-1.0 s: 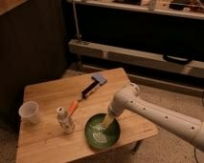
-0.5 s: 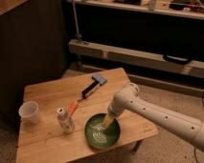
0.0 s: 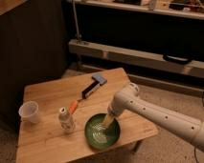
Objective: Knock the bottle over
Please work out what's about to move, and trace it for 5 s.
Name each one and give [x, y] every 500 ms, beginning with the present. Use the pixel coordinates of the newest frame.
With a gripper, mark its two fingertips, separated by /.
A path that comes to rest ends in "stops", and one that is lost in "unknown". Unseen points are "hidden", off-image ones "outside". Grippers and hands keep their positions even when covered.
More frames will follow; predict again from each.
robot's right gripper: [113, 108]/[104, 126] [113, 108]/[104, 126] [113, 108]/[104, 126] [106, 110]/[102, 133] [100, 116]/[101, 137] [99, 116]/[100, 137] [75, 122]/[81, 144] [61, 129]/[70, 150] [61, 129]/[70, 151] [61, 125]/[72, 153] [64, 134]/[68, 146]

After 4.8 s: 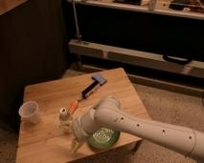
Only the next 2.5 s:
robot's right gripper: [64, 131]/[70, 149] [62, 136]/[63, 138] [62, 122]/[63, 123] [64, 114]/[65, 115] [63, 109]/[63, 110] [56, 102]/[57, 103]

